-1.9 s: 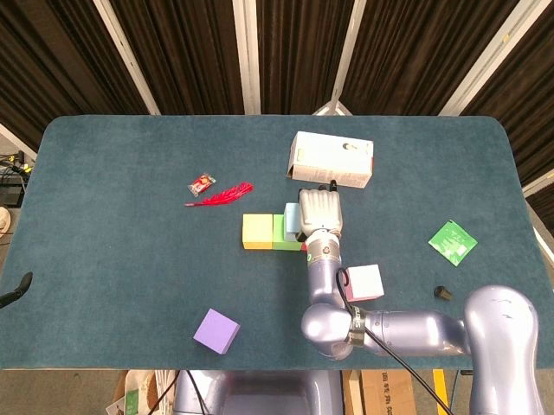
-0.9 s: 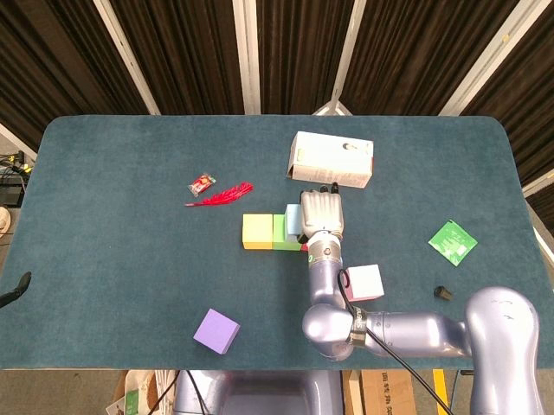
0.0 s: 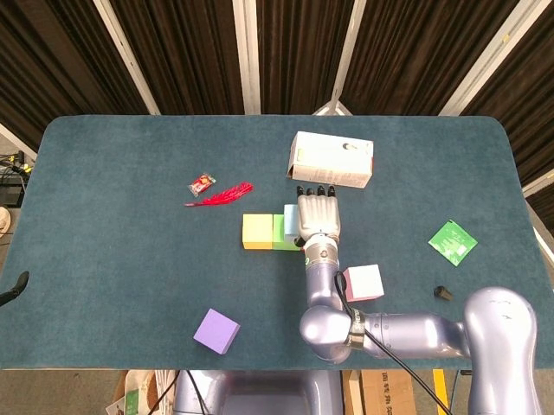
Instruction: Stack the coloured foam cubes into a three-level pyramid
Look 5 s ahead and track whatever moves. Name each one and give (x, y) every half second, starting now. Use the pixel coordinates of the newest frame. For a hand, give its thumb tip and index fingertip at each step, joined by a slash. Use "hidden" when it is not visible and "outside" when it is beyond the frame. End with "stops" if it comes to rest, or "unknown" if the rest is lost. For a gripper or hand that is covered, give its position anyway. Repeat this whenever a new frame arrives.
left robot hand: (27, 272)/(0, 215) (32, 272)/(0, 214) (62, 285)/(39, 227) (117, 302)/(125, 242) (158, 322)/(186, 263) (189, 341)/(223, 285) (198, 348)/(234, 299) (192, 349)/(227, 304) (186, 349)/(217, 304) (196, 348)/(226, 306) (205, 348)/(231, 311)
right robot hand: (296, 241)/(299, 187) (315, 234)/(319, 171) (413, 245)/(439, 180) (456, 283)/(481, 224) (468, 293)/(492, 236) (473, 292)/(499, 236) (474, 294)/(502, 239) (474, 295)/(504, 240) (472, 297)/(504, 243) (475, 296)/(507, 242) (477, 295)/(510, 241)

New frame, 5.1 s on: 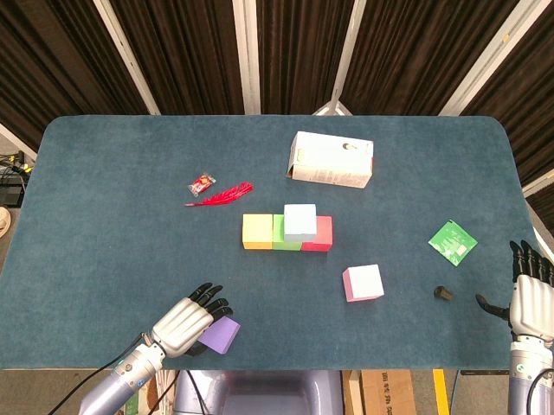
purple foam cube: (217, 331) (219, 333) (210, 317) (192, 267) (212, 229) (228, 207) (245, 212) (252, 216) (260, 219) (264, 221) (266, 221)
left robot hand: (206, 348)/(232, 312) (209, 348)/(233, 316) (199, 334)/(222, 300) (184, 284)/(201, 247) (207, 246)/(220, 208) (225, 223)/(234, 184) (242, 227)/(250, 190) (251, 231)/(257, 196) (258, 232)/(264, 197) (263, 235)/(270, 200) (265, 234)/(271, 200)
right robot hand: (477, 295)/(511, 241) (474, 297)/(508, 243) (477, 296)/(512, 243) (472, 297)/(505, 244) (475, 296)/(508, 244) (478, 295)/(511, 243) (479, 294)/(513, 242) (482, 294)/(516, 242) (485, 293)/(521, 241) stops

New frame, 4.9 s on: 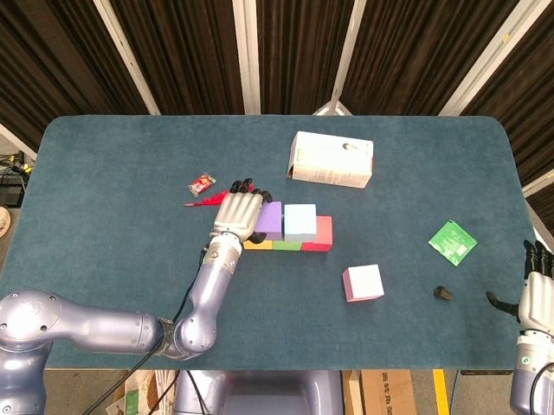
left robot hand: (265, 234)/(271, 200) (267, 235)/(273, 201) (267, 235)/(274, 201) (268, 235)/(274, 201) (268, 236)/(275, 201) (267, 237)/(276, 196) (268, 233)/(278, 186) (231, 224)/(239, 161) (121, 260)/(114, 194) (75, 292)/(56, 234) (67, 296)/(47, 238)
right robot hand: (487, 292)/(525, 240) (488, 292)/(526, 240) (489, 292)/(528, 241) (490, 292)/(529, 241) (491, 292)/(531, 241) (491, 292)/(532, 242) (488, 294)/(525, 242) (469, 302)/(493, 242) (423, 321)/(424, 257) (387, 315)/(378, 253) (370, 306)/(358, 255)

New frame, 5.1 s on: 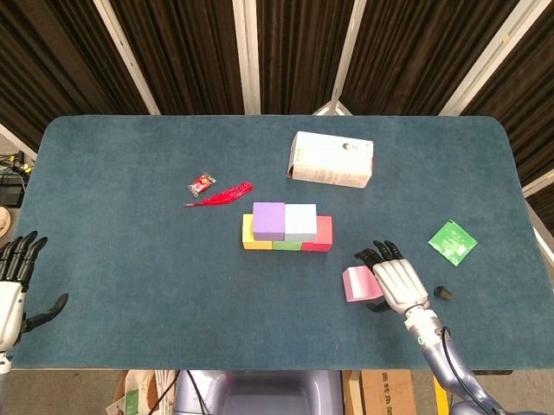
pink foam cube: (363, 283) (363, 283) (363, 283) (362, 282) (361, 282) (368, 275) (377, 249) (350, 222) (304, 214) (283, 208) (278, 207)
left robot hand: (67, 295)/(47, 238) (66, 293)/(44, 237) (68, 293)/(45, 238) (67, 292)/(43, 237) (66, 291)/(42, 236) (63, 289)/(38, 234) (51, 284)/(20, 228) (35, 278)/(0, 220) (30, 274)/(0, 216) stops
right robot hand: (367, 304)/(355, 256) (370, 301)/(361, 261) (369, 300)/(360, 261) (367, 298)/(359, 263) (364, 298)/(358, 263) (371, 292)/(366, 256) (380, 269)/(376, 228) (352, 240)/(348, 198) (305, 228)/(300, 187) (282, 223)/(280, 183) (277, 222)/(275, 183)

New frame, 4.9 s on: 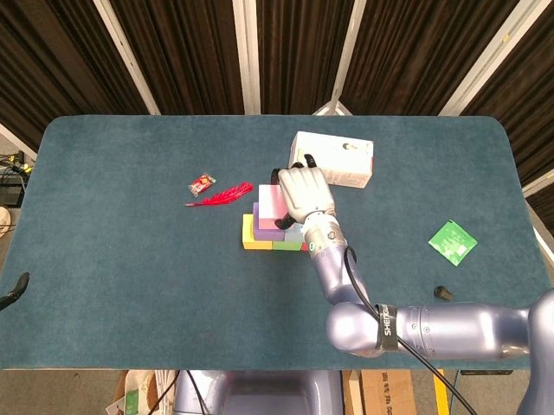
pink foam cube: (277, 207) (283, 208) (279, 211) (279, 210) (282, 209) (284, 210) stops
right robot hand: (276, 222)/(274, 182) (282, 222)/(280, 184) (280, 226)/(276, 187) (280, 225)/(275, 186) (283, 224)/(278, 186) (285, 225)/(281, 187) (286, 225)/(282, 187) (287, 225)/(283, 187) (288, 225)/(283, 186) (288, 227)/(282, 179) (287, 228)/(278, 164)

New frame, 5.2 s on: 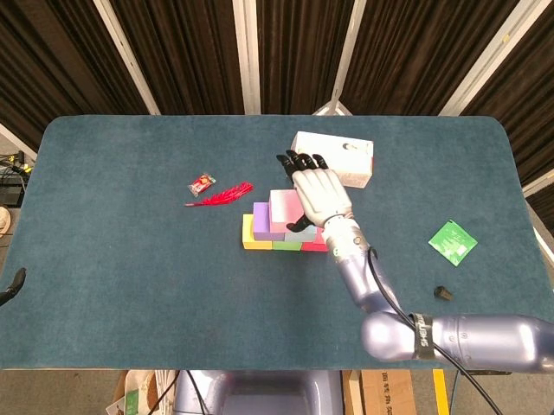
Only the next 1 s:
left robot hand: (23, 269)/(0, 213) (30, 271)/(0, 214) (36, 273)/(0, 216)
right robot hand: (287, 226)/(278, 156) (357, 223)/(364, 147) (416, 250)/(433, 179)

